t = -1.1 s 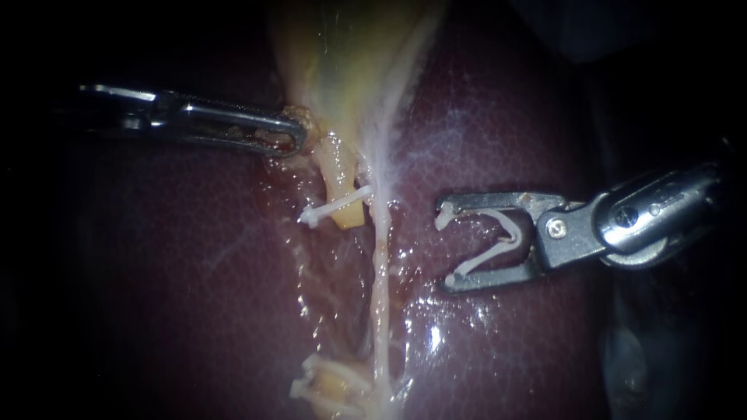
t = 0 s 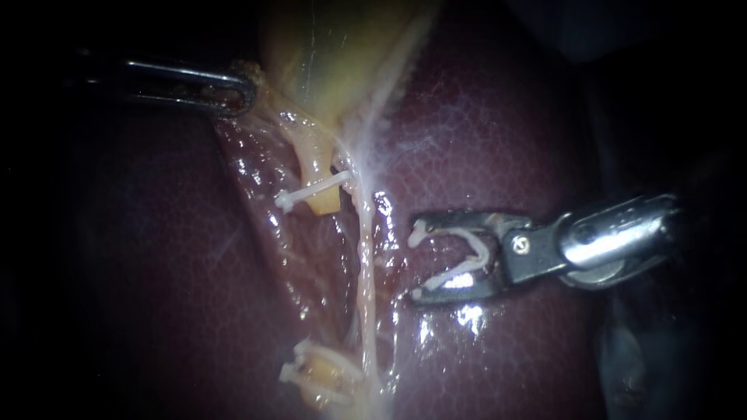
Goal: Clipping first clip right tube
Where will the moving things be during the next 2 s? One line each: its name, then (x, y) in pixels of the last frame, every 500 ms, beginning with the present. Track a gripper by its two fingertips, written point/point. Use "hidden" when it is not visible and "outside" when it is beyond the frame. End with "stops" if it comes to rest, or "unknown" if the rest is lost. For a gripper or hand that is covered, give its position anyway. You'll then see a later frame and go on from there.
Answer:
white surgical clip: (451, 258) (404, 288) (365, 312) (360, 328) (355, 344)
right gripper: (414, 222)/(412, 297) (373, 257)/(365, 321) (337, 283)/(330, 348) (323, 312)/(325, 359) (309, 340)/(320, 370)

